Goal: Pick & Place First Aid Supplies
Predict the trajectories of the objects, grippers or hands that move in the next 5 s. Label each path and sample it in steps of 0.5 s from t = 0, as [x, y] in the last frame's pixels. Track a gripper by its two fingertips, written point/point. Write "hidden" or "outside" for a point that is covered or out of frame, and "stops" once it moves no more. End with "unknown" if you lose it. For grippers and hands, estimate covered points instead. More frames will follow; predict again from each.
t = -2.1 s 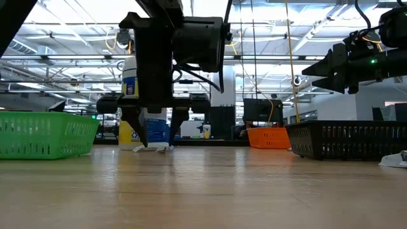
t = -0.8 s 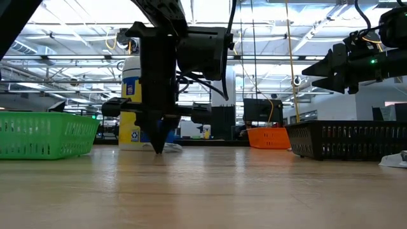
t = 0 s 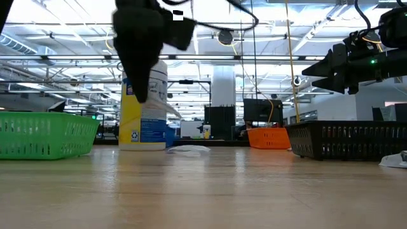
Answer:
large white first aid packet: [159, 106] [99, 91] [40, 99] [24, 117] hidden hidden hidden hidden hidden hidden hidden
robot's left gripper: [144, 104]/[144, 104] [99, 90]/[99, 90] [31, 97]/[31, 97] [24, 118]/[24, 118] [30, 118]/[17, 117] [87, 89]/[75, 86] [154, 87]/[139, 81] [201, 103]/[188, 98] [207, 115]/[195, 115] [199, 139]/[185, 143] [191, 148]/[177, 149]

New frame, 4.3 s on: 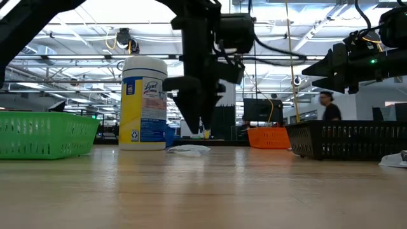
flat white first aid packet: [189, 149] [186, 150] [184, 150] [193, 133] [199, 98] [145, 86] [88, 87] hidden hidden hidden hidden
robot's left gripper: [207, 129]/[195, 133] [192, 147]/[178, 149] [187, 150]/[178, 150] [189, 137]/[188, 137] [211, 102]/[211, 102] [149, 86]/[149, 86] [77, 92]/[77, 92] [45, 111]/[43, 111] [99, 101]/[83, 89] [91, 99]/[92, 91] [84, 112]/[94, 104]

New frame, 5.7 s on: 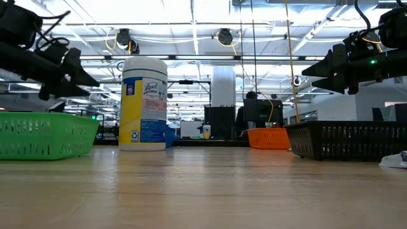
robot's left gripper: [91, 95]/[100, 86] [93, 83]/[103, 77] [92, 81]/[102, 78] stops
robot's right gripper: [305, 77]/[314, 85] [305, 77]/[314, 85] [305, 77]/[314, 85] [305, 77]/[314, 85] [305, 78]/[315, 86] [304, 70]/[315, 80] [312, 78]/[334, 88] [297, 64]/[326, 79] [318, 33]/[363, 51] outside outside

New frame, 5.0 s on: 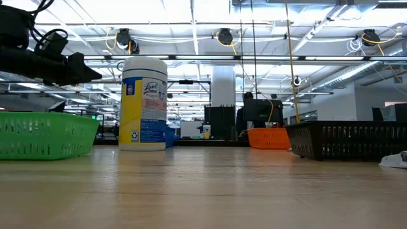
small off-white packet: hidden hidden hidden hidden hidden hidden hidden [384, 92] [341, 101] hidden hidden
robot's right gripper: outside outside outside outside outside outside outside outside [341, 98]/[341, 98] [347, 131]/[347, 131] [352, 129]/[343, 128]

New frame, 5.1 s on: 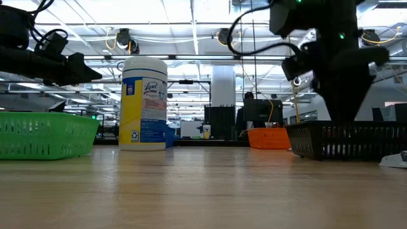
robot's right gripper: [346, 121]/[338, 120] [335, 91]/[345, 93] outside outside outside outside outside outside [392, 95]/[391, 95] [335, 105]/[334, 105] [329, 133]/[329, 132]

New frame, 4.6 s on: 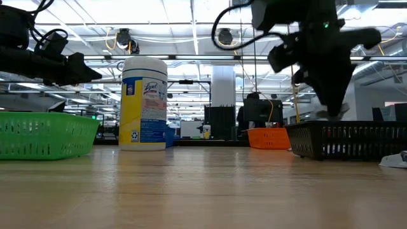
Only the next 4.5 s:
robot's right gripper: [333, 111]/[332, 111] [332, 134]/[331, 133] [334, 133]/[328, 131] [336, 106]/[342, 108] [365, 98]/[391, 100] outside outside outside outside outside

